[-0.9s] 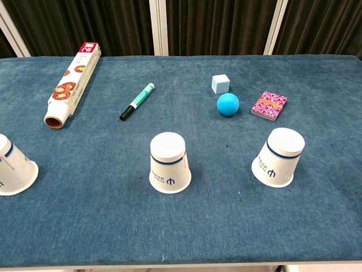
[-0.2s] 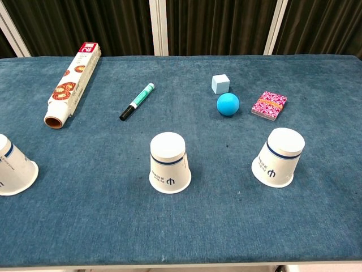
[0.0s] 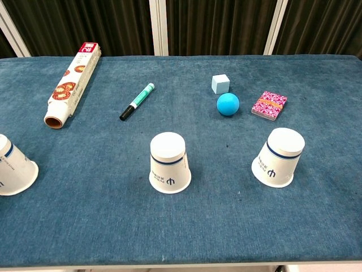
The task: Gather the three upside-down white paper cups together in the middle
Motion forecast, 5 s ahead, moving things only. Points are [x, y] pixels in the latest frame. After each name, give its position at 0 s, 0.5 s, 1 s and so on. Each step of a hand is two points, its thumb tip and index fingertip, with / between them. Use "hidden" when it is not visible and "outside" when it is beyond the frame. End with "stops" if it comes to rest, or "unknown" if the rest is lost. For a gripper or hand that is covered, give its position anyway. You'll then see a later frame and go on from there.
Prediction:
white paper cup with blue stripe: [9, 165] [9, 165] [13, 166] [33, 148] [81, 151] [118, 159] [124, 163] stops
white paper cup with blue stripe: [278, 158] [278, 158] [278, 158] [278, 158] [278, 158] [278, 158] [278, 158] [278, 158] [278, 158] [278, 156] [262, 143]
left robot hand: outside [0, 167]/[5, 130] [0, 166]/[7, 135] [8, 147]/[25, 117] [57, 150]/[74, 121] [97, 158]/[113, 129] [102, 163]/[117, 134] [72, 158]/[88, 122] [8, 125]/[22, 83] outside outside
right robot hand: outside outside outside outside outside outside outside outside [342, 155]/[304, 95] [293, 161]/[260, 126] [275, 144]/[248, 121]

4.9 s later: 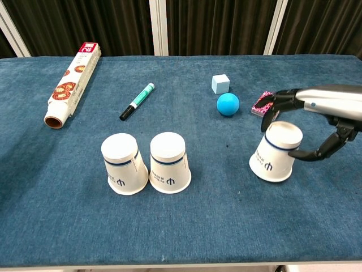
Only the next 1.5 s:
white paper cup with blue stripe: [276, 151] [205, 110] [153, 109] [133, 124]
right robot hand: [288, 153]/[263, 130] [219, 109]/[187, 85] [163, 108]/[129, 85] [141, 124]/[106, 101]

